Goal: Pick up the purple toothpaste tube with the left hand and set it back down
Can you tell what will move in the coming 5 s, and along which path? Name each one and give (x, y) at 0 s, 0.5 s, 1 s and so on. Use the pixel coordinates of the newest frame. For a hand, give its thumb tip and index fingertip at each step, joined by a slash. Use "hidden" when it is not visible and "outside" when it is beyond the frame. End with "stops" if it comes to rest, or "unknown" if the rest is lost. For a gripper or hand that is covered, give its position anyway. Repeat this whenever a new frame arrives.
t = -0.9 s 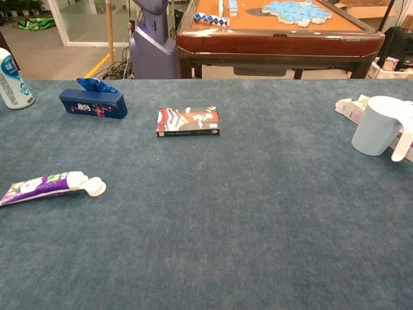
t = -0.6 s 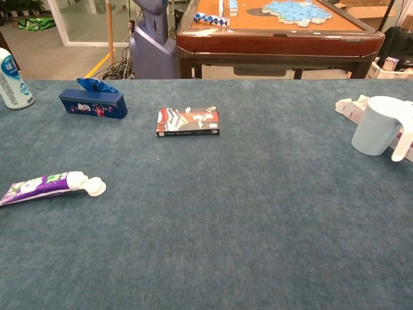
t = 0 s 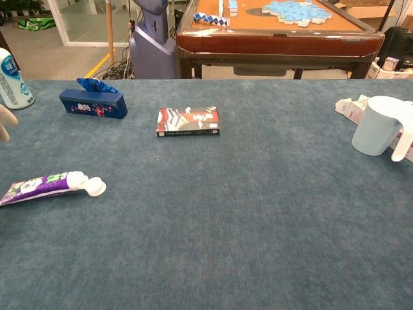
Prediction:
purple toothpaste tube: (49, 186) (49, 186) (44, 187) (43, 186) (41, 182) (42, 176) (65, 149) (122, 111) (153, 85) (175, 81) (192, 76)
left robot hand: (0, 171)/(17, 124) (50, 197)/(66, 156) (54, 200)/(66, 165) (47, 195)/(58, 166) (46, 193)/(55, 170) (46, 185)/(55, 164) (73, 156)/(78, 131) (126, 120)/(127, 86) (156, 95)/(154, 57) (178, 93)/(177, 51) (197, 91)/(196, 46)

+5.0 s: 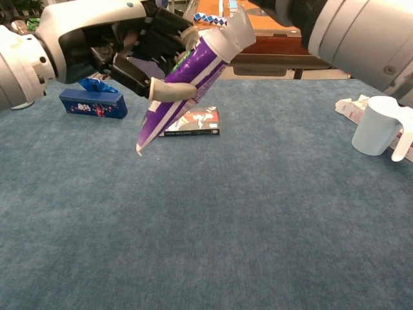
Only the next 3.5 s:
purple toothpaste tube: (192, 76) (196, 77) (197, 81) (196, 83) (178, 98) (125, 143) (85, 175) (79, 182)
left robot hand: (197, 91)/(196, 46) (201, 88)/(201, 45) (203, 92)/(206, 49) (201, 95)/(204, 51) (183, 110)/(188, 70) (129, 152)/(140, 125) (90, 182)/(112, 159) (61, 157)/(85, 124)
right robot hand: outside (197, 0)/(165, 0) (184, 0)/(152, 0) (184, 0)/(152, 0) (184, 0)/(152, 0) outside outside outside

